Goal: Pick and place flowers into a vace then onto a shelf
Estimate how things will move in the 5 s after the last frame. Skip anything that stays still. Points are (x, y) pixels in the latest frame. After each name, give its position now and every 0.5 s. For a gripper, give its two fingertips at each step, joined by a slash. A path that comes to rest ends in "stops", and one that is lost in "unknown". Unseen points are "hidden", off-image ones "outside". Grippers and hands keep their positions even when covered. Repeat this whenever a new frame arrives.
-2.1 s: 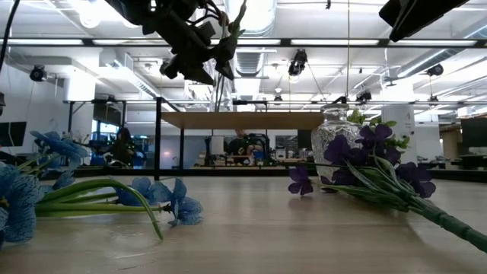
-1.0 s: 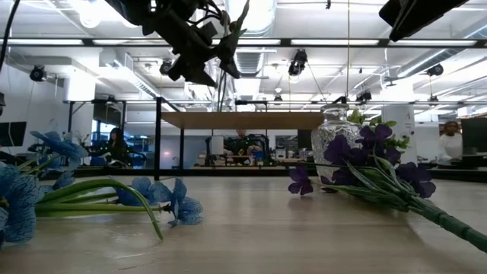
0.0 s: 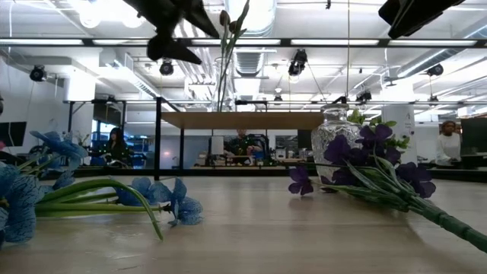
blue flower bunch: (65, 196) (65, 196) (65, 196) (65, 196) (65, 196) (65, 196) (68, 196) (75, 196) (100, 184) (143, 174) (200, 161)
robot's left gripper: (199, 60)/(215, 39) (147, 1)/outside outside outside outside outside outside outside outside (115, 193)/(126, 189) (197, 169)/(206, 164)
robot's right gripper: (397, 33)/(392, 37) (397, 28)/(392, 33) (397, 27)/(392, 32) (397, 25)/(392, 30) (396, 24)/(391, 29) (396, 24)/(391, 29) (396, 25)/(391, 29) (396, 25)/(391, 29) (397, 25)/(391, 30) (400, 24)/(395, 29) (411, 27)/(405, 32)

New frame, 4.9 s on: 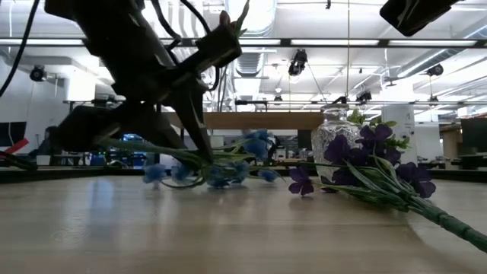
blue flower bunch: (202, 160) (198, 164) (278, 112) (261, 136) (193, 175) (177, 181) (176, 181) (173, 181) (172, 177) (202, 130) (243, 68)
robot's left gripper: (198, 168)/(206, 162) (198, 179)/(206, 174) (247, 91)/(253, 85) (214, 115)/(216, 114) (132, 169)/(135, 168) (111, 184)/(137, 175) (148, 186)/(175, 177) (147, 199)/(167, 194) (161, 193)/(162, 193) (202, 119)/(204, 119) (263, 13)/(264, 12)
robot's right gripper: (409, 25)/(403, 30) (414, 35)/(408, 39) (420, 39)/(413, 43) (436, 34)/(429, 39) (439, 33)/(432, 38) (438, 33)/(430, 39) (437, 33)/(429, 38) (438, 39)/(431, 44) (445, 54)/(437, 59) (448, 57)/(440, 61) (449, 56)/(441, 61)

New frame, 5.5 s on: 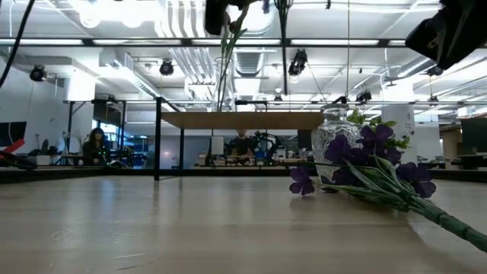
blue flower bunch: (280, 9) (308, 7) (326, 5) (330, 11) (331, 28) (334, 47) (337, 63) (339, 73) stops
robot's left gripper: outside outside outside (329, 7)/(330, 6) (332, 24)/(333, 24) (330, 36)/(334, 33) (326, 39)/(339, 31) (318, 33)/(330, 26) (309, 38)/(320, 21) outside (224, 68)/(235, 32)
robot's right gripper: (453, 63)/(446, 67) outside/(481, 91) outside outside outside outside outside outside outside outside outside

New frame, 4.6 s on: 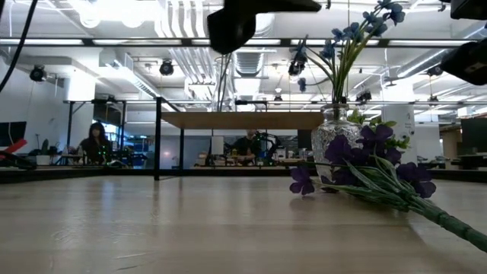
purple flower bunch: (384, 181) (384, 181) (384, 181) (384, 181) (384, 181) (384, 181) (384, 181) (384, 183) (384, 186) (361, 161) (310, 88)
robot's left gripper: (313, 7)/outside (174, 89)/(174, 61) (110, 85)/(90, 74) (82, 72)/(70, 55) (91, 65)/(76, 52) (95, 62)/(77, 53) (98, 53)/(81, 44) (100, 54)/(84, 44) (100, 54)/(85, 43) (102, 54)/(87, 44) (103, 54)/(90, 44)
robot's right gripper: outside outside outside outside (436, 74)/(462, 89) (349, 137)/(400, 156) (372, 154)/(422, 163) (373, 185)/(420, 191) (386, 202)/(415, 206) (384, 179)/(386, 180) (326, 110)/(327, 111)

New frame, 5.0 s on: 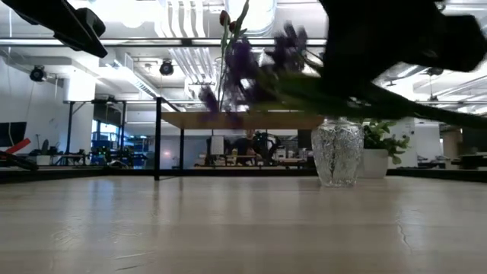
blue flower bunch: (342, 75) (342, 75) (342, 75) (342, 75) (341, 75) (341, 75) (340, 75) (339, 75) (337, 76) (334, 78) (332, 79)
purple flower bunch: (310, 88) (283, 17) (303, 9) (306, 7) (320, 8) (324, 16) (325, 20) (323, 23) stops
robot's left gripper: (103, 54)/(90, 44) (104, 54)/(92, 44) (105, 54)/(93, 44) (108, 49)/(96, 37) (110, 45)/(99, 32) (114, 42)/(104, 29) stops
robot's right gripper: (326, 110)/(327, 111) (262, 10)/(263, 11) outside outside outside (322, 9)/(322, 9) (320, 12)/(320, 12) (316, 17)/(316, 17) stops

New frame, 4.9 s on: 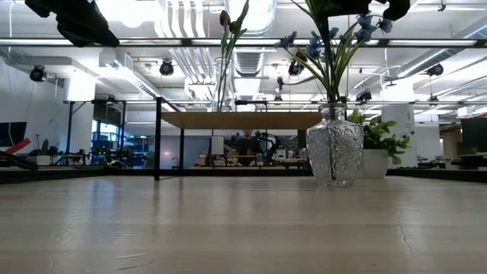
blue flower bunch: (332, 79) (332, 79) (331, 79) (330, 80) (328, 82) (326, 86) (324, 87) (324, 86) (322, 85) (321, 83) (320, 82)
purple flower bunch: (323, 23) (321, 25) (322, 32) (323, 37) (324, 44) (324, 51) (325, 56) (325, 56) (323, 54) (318, 57) (313, 59)
robot's right gripper: (317, 14)/(317, 14) (316, 17)/(316, 17) (316, 25)/(317, 25) (316, 29)/(317, 30) (319, 27)/(319, 28) (320, 33)/(320, 33) (323, 48)/(323, 49) (320, 45)/(323, 46) (319, 31)/(329, 36) (316, 45)/(327, 50) (328, 35)/(341, 39)

